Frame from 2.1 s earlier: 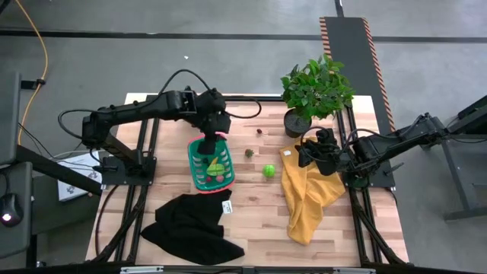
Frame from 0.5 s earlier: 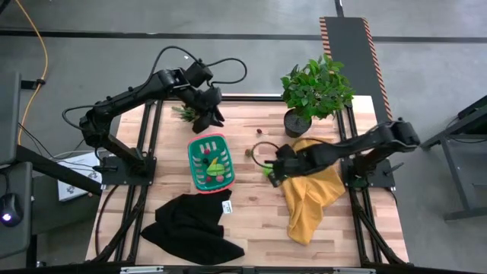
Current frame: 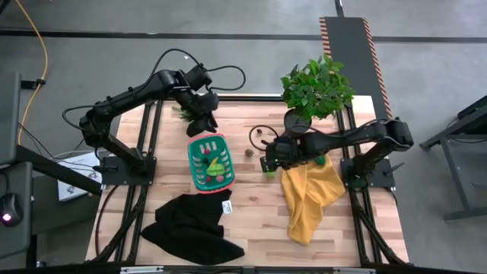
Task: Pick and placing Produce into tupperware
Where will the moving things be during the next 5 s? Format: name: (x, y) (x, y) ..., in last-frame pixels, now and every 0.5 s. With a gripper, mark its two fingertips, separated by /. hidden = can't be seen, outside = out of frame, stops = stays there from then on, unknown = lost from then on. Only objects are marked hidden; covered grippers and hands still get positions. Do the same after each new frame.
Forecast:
light green toy cabbage: (269, 171) (269, 171) (269, 171) (269, 171) (268, 171) (267, 171) (264, 169) (261, 166) (259, 165) hidden (225, 151)
robot's left gripper: (217, 128)/(216, 132) (218, 127)/(216, 132) (217, 127)/(216, 132) (217, 127)/(216, 132) (217, 127)/(216, 132) (217, 127)/(216, 131) (217, 126)/(216, 131) (217, 126)/(216, 130) (212, 116)/(212, 121) (205, 104)/(206, 109) (201, 102)/(202, 107)
robot's right gripper: (269, 166)/(281, 164) (264, 170)/(278, 170) (262, 171)/(276, 170) (263, 172)/(277, 171) (263, 172)/(276, 172) (262, 173)/(275, 172) (263, 173)/(274, 172) (255, 172)/(265, 171) (243, 168)/(252, 166) (234, 163)/(242, 159) (224, 159)/(231, 153)

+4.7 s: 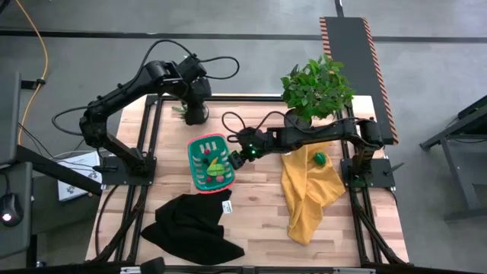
light green toy cabbage: hidden (225, 151) (221, 153) (218, 156) (217, 157) (217, 157) (217, 157) (217, 157) (216, 158) (213, 160) (211, 162)
robot's left gripper: (203, 103)/(204, 108) (200, 101)/(201, 107) (197, 104)/(199, 109) (197, 104)/(198, 110) (198, 106)/(199, 111) (199, 109)/(199, 114) (199, 109)/(199, 114) (199, 109)/(199, 114) (199, 109)/(200, 114) (198, 109)/(199, 114) (195, 111)/(196, 116)
robot's right gripper: (229, 161)/(236, 156) (222, 159)/(228, 152) (218, 159)/(223, 151) (214, 163)/(218, 155) (214, 164)/(218, 156) (214, 163)/(218, 155) (213, 163)/(218, 155) (212, 164)/(216, 156) (216, 165)/(218, 156) (219, 167)/(221, 157) (211, 170)/(212, 160)

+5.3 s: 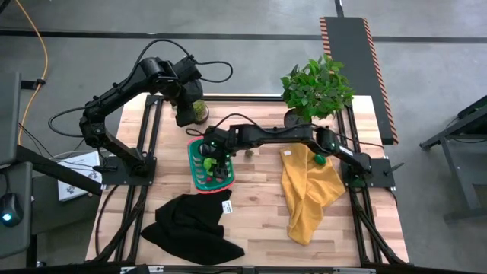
light green toy cabbage: (209, 164) (211, 164) (211, 164) (209, 177) (208, 182) stops
robot's left gripper: (190, 106)/(192, 111) (190, 105)/(191, 110) (190, 105)/(191, 110) (190, 105)/(191, 110) (190, 105)/(192, 110) (191, 106)/(192, 111) (192, 106)/(193, 112) (195, 108)/(196, 114) (204, 107)/(205, 112) (213, 101)/(215, 105) (214, 101)/(216, 105)
robot's right gripper: (210, 170)/(211, 160) (212, 172)/(213, 161) (212, 172)/(213, 161) (213, 173)/(214, 160) (214, 168)/(216, 155) (225, 167)/(227, 153) (225, 158)/(228, 143) (233, 151)/(238, 135) (260, 165)/(267, 152) (295, 178)/(307, 166) (313, 183)/(326, 173)

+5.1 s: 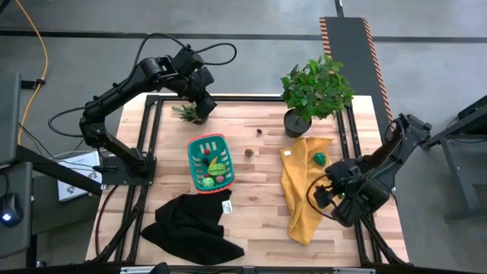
robot's right gripper: (315, 186)/(329, 177) (327, 179)/(342, 175) (325, 171)/(338, 167) (316, 163)/(330, 159) (315, 155)/(329, 151) (311, 157)/(325, 152) (314, 165)/(327, 158) (313, 163)/(326, 156) stops

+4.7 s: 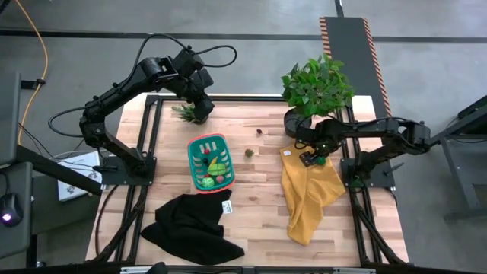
dark green toy pepper: (320, 159) (320, 159) (320, 160) (320, 160) (319, 162) (317, 165) (314, 168) stops
robot's left gripper: (211, 102)/(214, 106) (211, 102)/(214, 106) (211, 103)/(213, 107) (210, 107)/(211, 112) (209, 114)/(208, 120) (210, 119)/(208, 124) stops
robot's right gripper: (312, 161)/(325, 154) (312, 163)/(324, 156) (312, 163)/(323, 156) (313, 163)/(322, 157) (313, 163)/(322, 157) (311, 166)/(320, 159) (308, 172)/(316, 165) (305, 172)/(314, 165) (308, 170)/(317, 163) (306, 173)/(314, 166) (306, 173)/(314, 167)

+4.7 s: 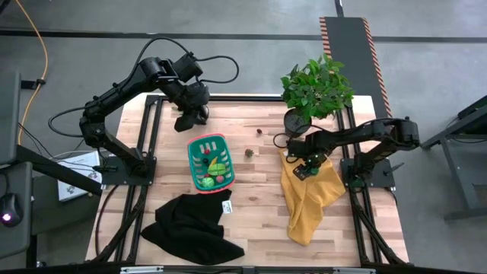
dark green toy pepper: (314, 170) (314, 170) (310, 169) (306, 166) hidden (262, 164) (250, 162) (233, 161) (222, 161) (219, 162) (218, 163)
robot's left gripper: (207, 119)/(205, 124) (206, 119)/(205, 124) (206, 119)/(205, 124) (206, 119)/(205, 124) (206, 119)/(205, 124) (207, 118)/(207, 123) (198, 123)/(198, 128) (199, 126)/(198, 130) (200, 124)/(199, 129) (200, 119)/(200, 124) (200, 119)/(200, 124)
robot's right gripper: (306, 173)/(314, 166) (307, 173)/(313, 168) (306, 173)/(313, 168) (291, 168)/(298, 162) (276, 169)/(281, 163) (259, 169)/(263, 162) (246, 168)/(249, 161) (222, 164)/(226, 157) (217, 164)/(221, 157) stops

